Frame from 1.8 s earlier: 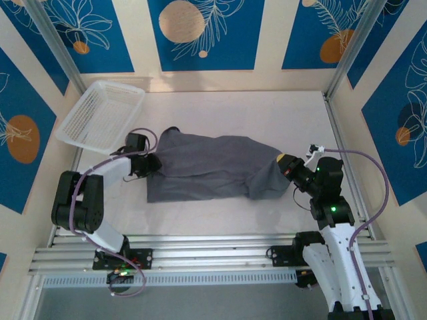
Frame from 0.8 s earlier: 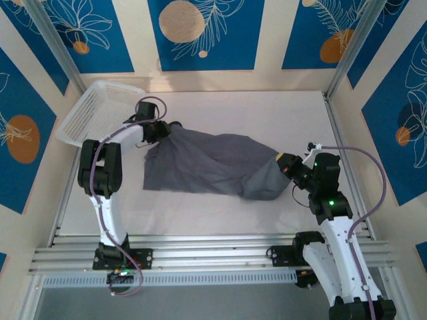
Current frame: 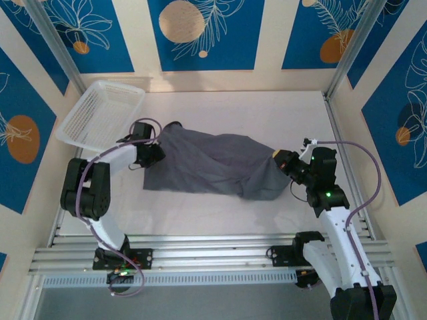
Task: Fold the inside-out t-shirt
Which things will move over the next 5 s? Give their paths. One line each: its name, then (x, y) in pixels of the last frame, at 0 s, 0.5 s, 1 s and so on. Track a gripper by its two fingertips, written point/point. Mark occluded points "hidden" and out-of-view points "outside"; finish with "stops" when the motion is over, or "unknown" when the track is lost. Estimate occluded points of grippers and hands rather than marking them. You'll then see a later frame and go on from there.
grey t-shirt: (213, 164) (213, 164) (213, 164) (215, 135) (217, 85) (217, 106) (212, 125) (216, 143) (220, 158) (223, 173) (222, 170)
robot's left gripper: (155, 161)/(162, 157) (157, 158)/(161, 155) (159, 156)/(160, 156) (157, 143)/(157, 143) (75, 32)/(75, 32) (53, 45)/(53, 45) (48, 33)/(48, 33) (130, 52)/(139, 48) (144, 76)/(158, 70) (166, 144)/(166, 144) (167, 133)/(167, 133)
robot's right gripper: (275, 153)/(275, 153) (276, 153)/(276, 154) (276, 154)/(276, 154) (280, 143)/(280, 143) (338, 7)/(338, 7) outside outside (277, 20)/(285, 24) (269, 41)/(284, 52) (261, 147)/(262, 148) (264, 139)/(265, 141)

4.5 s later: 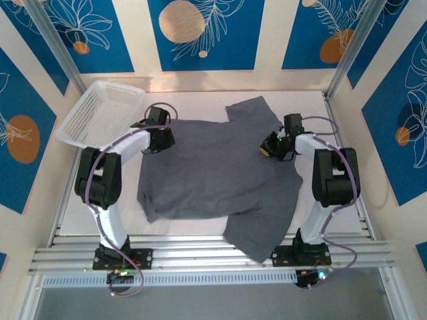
grey t-shirt: (223, 173) (222, 170) (220, 166) (219, 163) (219, 163) (219, 163) (219, 163) (219, 162) (218, 157) stops
robot's left gripper: (166, 144)/(166, 144) (167, 133)/(167, 133) (165, 125)/(168, 123) (165, 145)/(172, 143) (186, 173)/(192, 173) (188, 174)/(194, 174) (223, 198)/(228, 198) (226, 214)/(226, 214) (212, 186)/(212, 186) (200, 180)/(207, 178) (183, 171)/(193, 170)
robot's right gripper: (261, 147)/(262, 149) (264, 139)/(265, 140) (261, 116)/(263, 118) (279, 176)/(286, 184) (278, 200)/(283, 205) (254, 178)/(259, 181) (258, 177)/(268, 182) (258, 178)/(269, 183) (259, 179)/(271, 185) (235, 222)/(249, 221) (217, 241)/(231, 231)

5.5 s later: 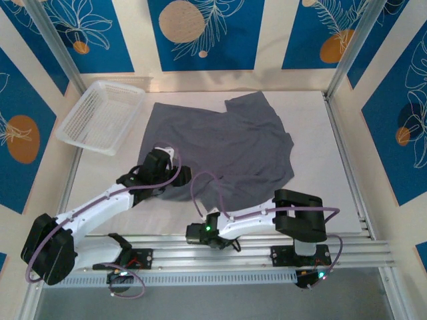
grey t-shirt: (218, 156) (218, 155) (218, 153) (218, 153) (219, 150) (220, 142) (220, 142) (220, 142) (220, 142) (220, 89) (227, 88)
robot's left gripper: (179, 173)/(189, 172) (178, 174)/(188, 173) (154, 178)/(164, 174) (145, 187)/(153, 185) (145, 179)/(145, 179) (147, 141)/(148, 140) (149, 141)/(154, 141) (155, 154)/(160, 155) (153, 152)/(153, 152) (115, 56)/(115, 56) (80, 31)/(80, 31)
robot's right gripper: (227, 236)/(236, 227) (231, 234)/(235, 230) (246, 206)/(246, 206) (246, 197)/(247, 197) (256, 180)/(256, 180) (287, 146)/(287, 146) (284, 144)/(284, 144) (280, 145)/(281, 145) (279, 144)/(280, 144) (315, 56)/(315, 56) (387, 0)/(388, 0)

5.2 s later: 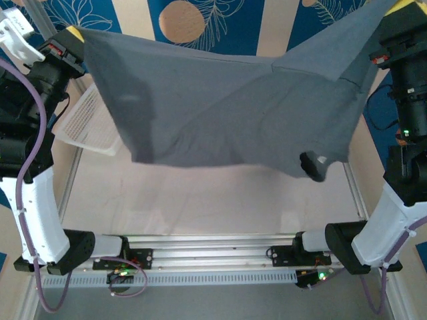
grey t-shirt: (230, 103) (225, 120) (238, 82) (225, 100) (222, 121) (224, 142) (225, 151) (225, 151) (223, 155) stops
robot's left gripper: (74, 29)/(74, 29) (110, 15)/(110, 15) (116, 4)/(116, 4) (161, 117)/(161, 117) (165, 153)/(165, 153) (136, 161)/(139, 158) (156, 140)/(165, 137) (173, 133)/(173, 133) (165, 146)/(165, 146) (156, 140)/(166, 135) (143, 168)/(154, 164)
robot's right gripper: outside outside outside (288, 85)/(288, 85) (281, 141)/(281, 142) (299, 183)/(302, 189) (294, 143)/(303, 158) (273, 131)/(273, 132) (268, 134)/(269, 135) (282, 149)/(287, 155) (291, 197)/(297, 204)

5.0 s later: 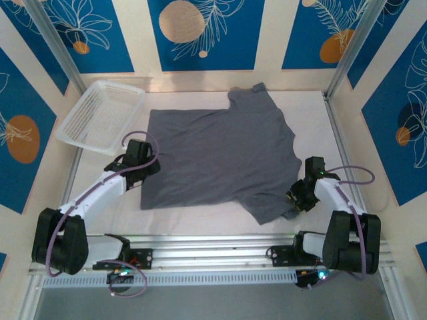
grey t-shirt: (223, 157) (223, 157) (223, 157) (223, 158) (223, 158) (224, 159) (226, 153) (228, 147) (227, 145) stops
robot's left gripper: (143, 168)/(154, 164) (138, 178)/(148, 173) (133, 201)/(139, 197) (138, 210)/(145, 205) (144, 206)/(144, 206) (138, 207)/(138, 207) (141, 177)/(141, 177) (146, 164)/(146, 164) (143, 168)/(143, 168) (140, 164)/(149, 157) (153, 160)/(165, 157)
robot's right gripper: (291, 197)/(297, 204) (289, 200)/(290, 201) (293, 193)/(293, 193) (292, 193)/(292, 193) (292, 195)/(292, 196) (298, 200)/(298, 200) (299, 180)/(299, 180) (298, 166)/(299, 166) (293, 159)/(293, 159) (295, 153)/(302, 162) (290, 194)/(296, 202)

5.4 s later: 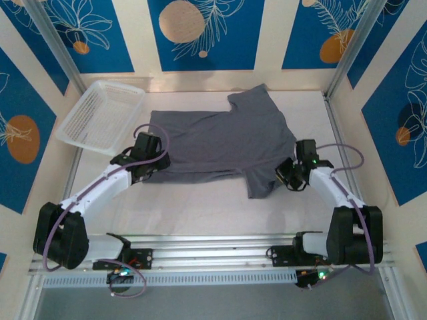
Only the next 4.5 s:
grey t-shirt: (225, 143) (225, 140) (225, 140) (223, 145) (218, 167) (218, 167) (218, 167) (219, 167) stops
robot's left gripper: (152, 162)/(164, 158) (151, 165)/(164, 161) (168, 164)/(168, 164) (164, 171)/(164, 171) (159, 198)/(160, 197) (154, 157)/(169, 155) (160, 162)/(176, 162) (161, 163)/(177, 163) (161, 163)/(177, 163) (155, 135)/(169, 132)
robot's right gripper: (279, 175)/(279, 176) (272, 116)/(277, 124) (278, 162)/(278, 162) (276, 170)/(276, 171) (282, 196)/(283, 198) (277, 119)/(285, 123) (266, 127)/(275, 127) (264, 126)/(275, 126) (268, 126)/(270, 126) (278, 124)/(279, 124)

